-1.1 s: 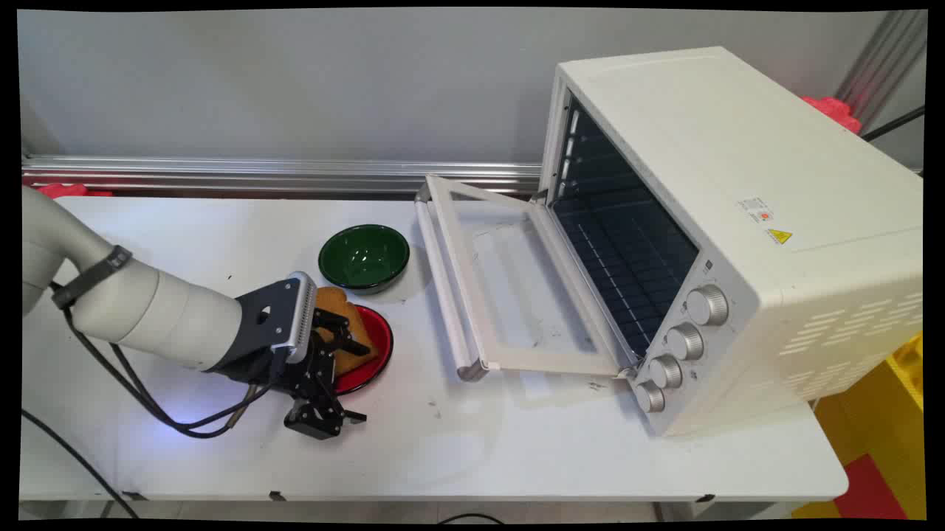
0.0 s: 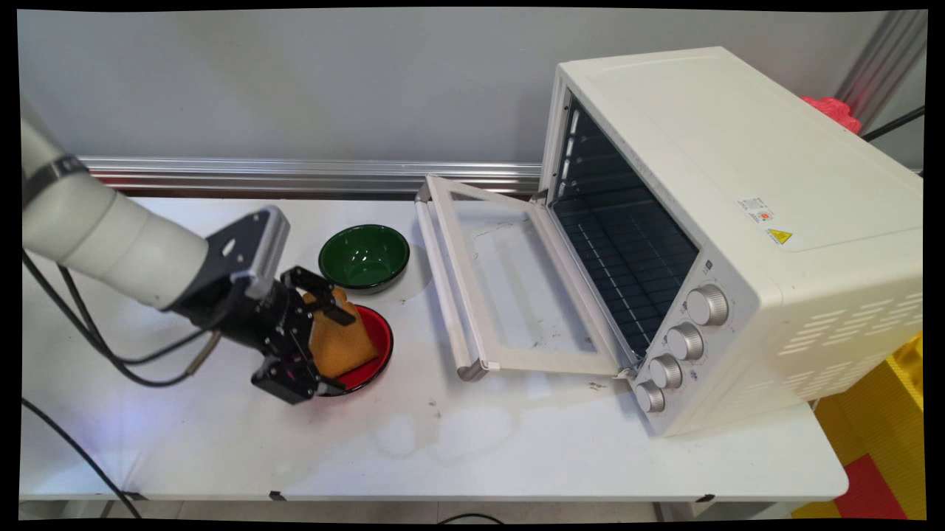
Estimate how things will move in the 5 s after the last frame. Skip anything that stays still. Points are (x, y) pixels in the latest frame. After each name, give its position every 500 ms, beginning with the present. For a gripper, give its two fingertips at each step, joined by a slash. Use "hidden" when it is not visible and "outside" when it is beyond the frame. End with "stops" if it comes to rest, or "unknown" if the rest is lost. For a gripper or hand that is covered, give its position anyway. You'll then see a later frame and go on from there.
black robot gripper: (353, 320)/(345, 389) (336, 285)/(333, 344) (328, 255)/(327, 306) (332, 232)/(333, 277) (339, 223)/(339, 264) (346, 232)/(344, 257) (355, 247)/(352, 254) (379, 263)/(375, 270) (403, 279)/(399, 286) (424, 291)/(420, 298) (441, 297)/(437, 303)

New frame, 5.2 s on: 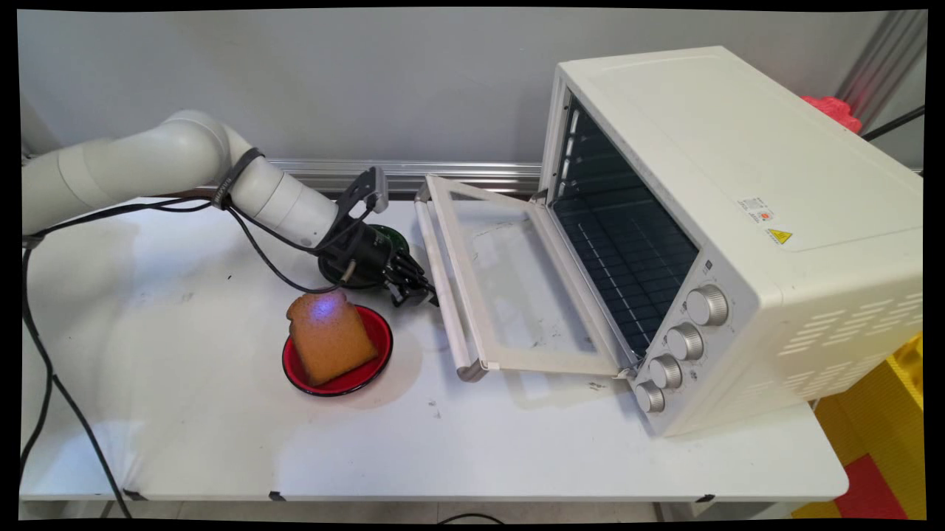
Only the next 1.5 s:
white oven door with glass window: (512, 277) (515, 273) (522, 263) (529, 255)
black robot gripper: (447, 299)/(444, 305) (457, 282)/(454, 288) (469, 262)/(466, 268) (478, 245)/(475, 252)

